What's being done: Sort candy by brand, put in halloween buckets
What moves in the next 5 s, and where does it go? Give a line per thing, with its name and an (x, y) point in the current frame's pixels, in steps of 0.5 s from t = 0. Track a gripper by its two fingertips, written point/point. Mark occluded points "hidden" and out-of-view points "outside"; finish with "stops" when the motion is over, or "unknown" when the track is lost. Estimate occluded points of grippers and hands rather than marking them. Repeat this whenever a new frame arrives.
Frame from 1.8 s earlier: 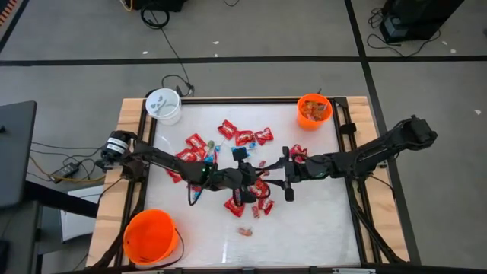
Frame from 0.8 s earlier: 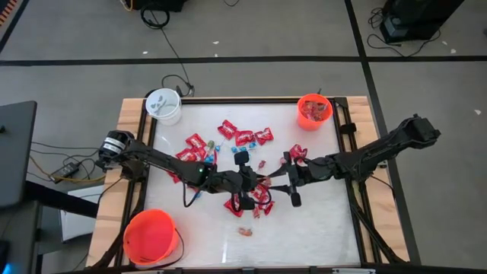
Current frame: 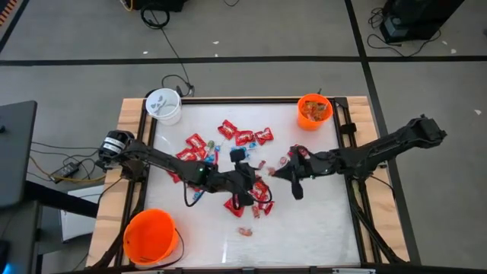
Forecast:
small pink wrapped candy: (271, 171) (293, 150) (308, 110) (308, 105) hidden hidden (312, 111) stops
robot's left gripper: (259, 168)/(261, 175) (244, 169)/(246, 177) (241, 165)/(242, 172) (250, 171)/(252, 178) (254, 171)/(256, 178) (252, 167)/(254, 174) (244, 170)/(246, 178) (253, 177)/(256, 184) (260, 184)/(263, 191) (255, 203)/(255, 210) (255, 206)/(254, 216)
robot's right gripper: (272, 175)/(272, 175) (291, 154)/(292, 154) (310, 122)/(310, 122) (311, 108)/(311, 107) (307, 111)/(312, 108) (290, 116)/(294, 111) (274, 162)/(275, 156) (266, 185)/(265, 178) (260, 183)/(260, 177) (275, 196)/(274, 190) (275, 198)/(274, 192)

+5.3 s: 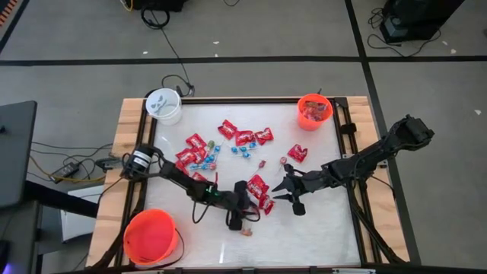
small pink wrapped candy: (256, 210) (258, 189) (258, 172) (255, 161) (263, 148) (279, 135) (295, 122) hidden hidden hidden (307, 111)
robot's left gripper: (255, 206)/(255, 213) (259, 195)/(259, 196) (255, 160)/(255, 161) (252, 156)/(252, 156) (254, 164)/(254, 164) (254, 164)/(254, 166) (238, 164)/(239, 170) (241, 185)/(242, 190) (239, 193)/(240, 199) (244, 225)/(243, 231) (243, 224)/(240, 234)
robot's right gripper: (273, 198)/(272, 191) (269, 202)/(267, 195) (265, 166)/(267, 158) (262, 166)/(263, 156) (256, 168)/(258, 155) (257, 164)/(257, 163) (284, 138)/(284, 138) (308, 109)/(308, 109) (306, 113)/(308, 112) (301, 116)/(306, 112) (292, 147)/(296, 141)

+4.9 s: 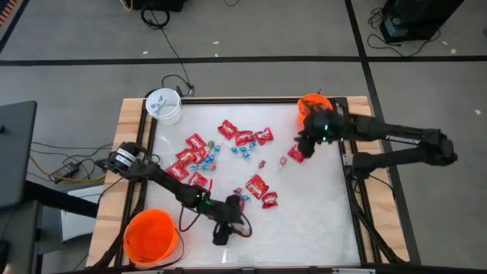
small orange wrapped candy: (245, 231) (250, 224) (254, 210) (256, 192) (256, 191) (258, 191) (259, 192) (258, 193) (254, 189) (258, 179) (275, 151)
robot's left gripper: (244, 224)/(242, 233) (244, 227)/(243, 229) (250, 207)/(250, 207) (252, 191)/(252, 191) (253, 192)/(253, 192) (253, 191)/(253, 192) (255, 192)/(255, 193) (255, 193)/(255, 193) (246, 190)/(248, 197) (227, 181)/(229, 189) (228, 185)/(229, 192)
robot's right gripper: (294, 139)/(298, 134) (283, 162)/(285, 155) (272, 197)/(271, 188) (263, 201)/(260, 188) (261, 192)/(261, 178) (262, 198)/(260, 185) (260, 197)/(258, 188) (257, 194)/(257, 193) (256, 188)/(256, 187) (257, 184)/(258, 183) (276, 158)/(277, 158)

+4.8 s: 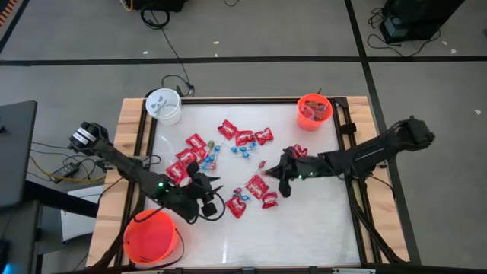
small orange wrapped candy: (261, 172) (303, 110) hidden hidden (316, 113) stops
red Skittles packet: (298, 153) (298, 153) (298, 153) (298, 153) (298, 153) hidden (295, 153) (279, 157) (265, 160) (261, 162) (248, 153)
pink lollipop: hidden (282, 164) (282, 164) (282, 164) (282, 164) (282, 164) (282, 164) (274, 175) (271, 183) stops
robot's left gripper: (221, 178)/(224, 185) (227, 178)/(228, 185) (221, 170)/(223, 176) (211, 151)/(215, 156) (230, 136)/(236, 143) (237, 155)/(240, 164) (228, 151)/(232, 160) (235, 157)/(239, 166) (247, 156)/(251, 164) (256, 158)/(259, 167) (258, 162)/(258, 164)
robot's right gripper: (265, 173)/(265, 173) (304, 125)/(305, 124) (313, 109)/(315, 108) (297, 106)/(306, 102) (275, 140)/(281, 130) (276, 172)/(279, 162) (296, 156)/(303, 148) (288, 157)/(288, 156) (262, 158)/(263, 156) (259, 161)/(260, 159) (260, 165)/(260, 159)

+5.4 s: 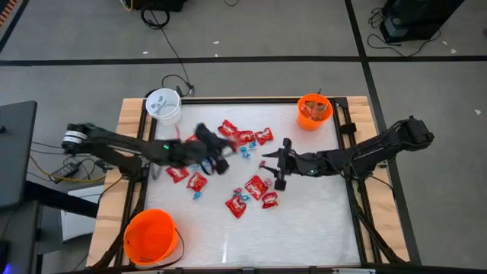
red Skittles packet: (235, 142) (177, 109) hidden hidden hidden (169, 110) stops
red Skittles packet: (264, 136) (264, 136) (264, 136) (264, 136) (264, 136) (264, 137) (257, 143) (248, 147) (247, 146) (234, 131) (175, 111)
robot's left gripper: (230, 139)/(230, 140) (175, 107)/(176, 108) (164, 104)/(169, 105) (174, 103)/(180, 105) (218, 121)/(221, 127) (219, 128)/(222, 133) (232, 131)/(236, 136) (243, 140)/(247, 151) (244, 141)/(246, 147) (231, 131)/(231, 132) (172, 111)/(172, 111)
robot's right gripper: (260, 165)/(262, 155) (254, 167)/(257, 158) (254, 166)/(256, 157) (255, 161)/(257, 151) (261, 138)/(266, 130) (265, 139)/(270, 132) (258, 147)/(259, 146) (252, 147)/(252, 145) (251, 147)/(252, 146) (253, 148)/(255, 144) (251, 139)/(255, 132)

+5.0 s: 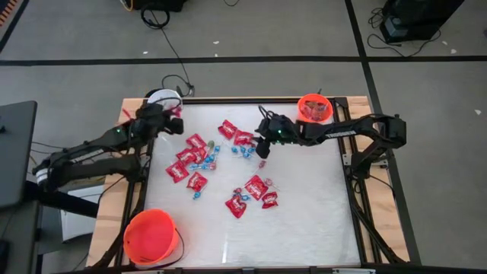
red Skittles packet: (243, 138) (243, 138) (243, 138) (243, 139) (233, 134) (227, 129) (219, 121) (205, 111) hidden (165, 112) hidden
robot's left gripper: (172, 111)/(172, 111) (161, 113)/(165, 114) (167, 109)/(176, 112) (193, 118)/(198, 124) (208, 121)/(213, 127) (225, 127)/(227, 134) (227, 126)/(227, 126) (205, 109)/(205, 109) (174, 97)/(175, 98) (163, 97)/(170, 100) (190, 100)/(197, 106)
robot's right gripper: (251, 139)/(255, 132) (253, 140)/(257, 133) (246, 139)/(249, 132) (246, 143)/(248, 138) (234, 132)/(234, 132) (232, 128)/(232, 128) (230, 129)/(230, 129) (223, 137)/(224, 133) (226, 136)/(228, 130) (226, 136)/(229, 128) (227, 137)/(232, 129)

